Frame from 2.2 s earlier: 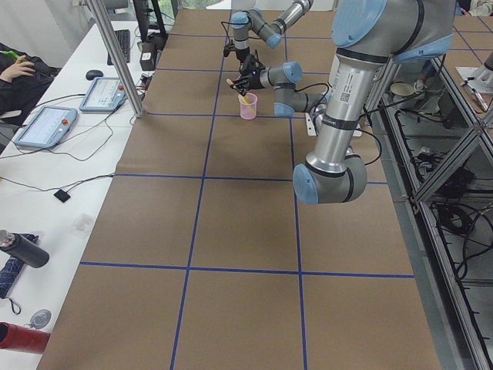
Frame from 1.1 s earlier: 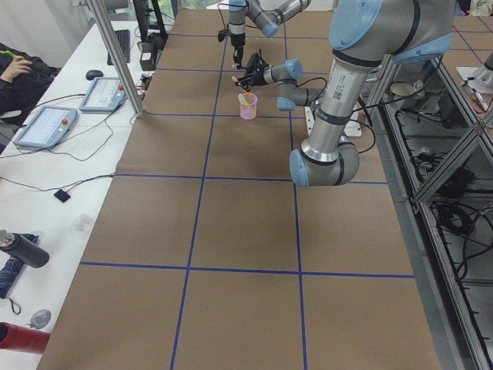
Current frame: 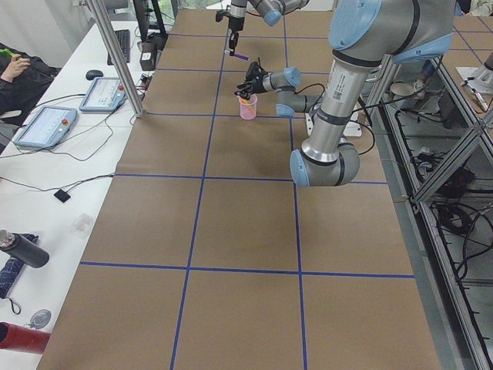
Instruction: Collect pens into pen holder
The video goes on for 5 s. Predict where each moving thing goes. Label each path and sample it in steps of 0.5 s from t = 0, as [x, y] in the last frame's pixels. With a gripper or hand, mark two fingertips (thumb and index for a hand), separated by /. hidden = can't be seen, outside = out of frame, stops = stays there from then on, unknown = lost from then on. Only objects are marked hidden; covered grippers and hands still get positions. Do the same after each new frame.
purple pen: [237, 55] [225, 44] [219, 42] [225, 52] [233, 67] [237, 78] [240, 88] [243, 94] [245, 98] [247, 102] [248, 105]
human hand on the left: [19, 55]/[29, 60] [17, 53]/[27, 57] [15, 52]/[25, 56] [15, 52]/[24, 55] stops
robot's left gripper: [235, 92]/[237, 89] [233, 91]/[240, 77] [216, 107]/[222, 91] [196, 125]/[202, 108] [189, 139]/[195, 121] [183, 149]/[190, 132] [182, 152]/[189, 135] [182, 153]/[189, 136] [182, 154]/[188, 137] [180, 153]/[187, 136] [174, 152]/[181, 135]
robot's right gripper: [232, 58]/[233, 57] [219, 42]/[219, 42] [212, 38]/[212, 38] [218, 50]/[218, 49] [230, 65]/[230, 64] [235, 78]/[234, 76] [234, 85]/[234, 84] [237, 91]/[236, 89] [239, 92]/[238, 91] [241, 91]/[237, 85] [235, 77]/[231, 71]

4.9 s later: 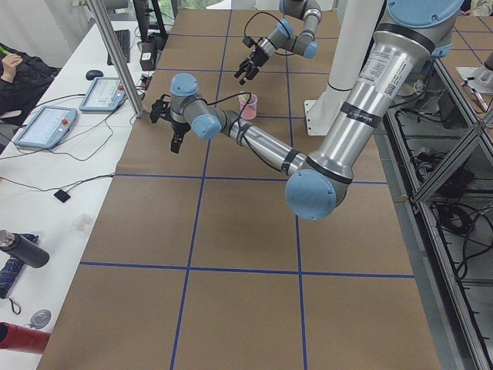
human hand on the left: [12, 55]/[20, 56] [12, 53]/[20, 55] [12, 52]/[21, 54] [13, 53]/[21, 55] [12, 54]/[20, 56] [10, 55]/[18, 56] [8, 55]/[17, 56] [8, 55]/[16, 57] [8, 55]/[17, 58] [10, 58]/[21, 61] [14, 60]/[28, 66]
robot's left gripper: [176, 152]/[182, 135] [170, 158]/[180, 141] [162, 186]/[177, 168] [171, 244]/[188, 221] [185, 280]/[202, 256] [192, 272]/[205, 247] [198, 269]/[209, 243] [202, 270]/[212, 243] stops
robot's right gripper: [238, 83]/[234, 77] [225, 53]/[223, 45] [231, 25]/[229, 16] [237, 10]/[237, 2] [244, 6]/outside stops

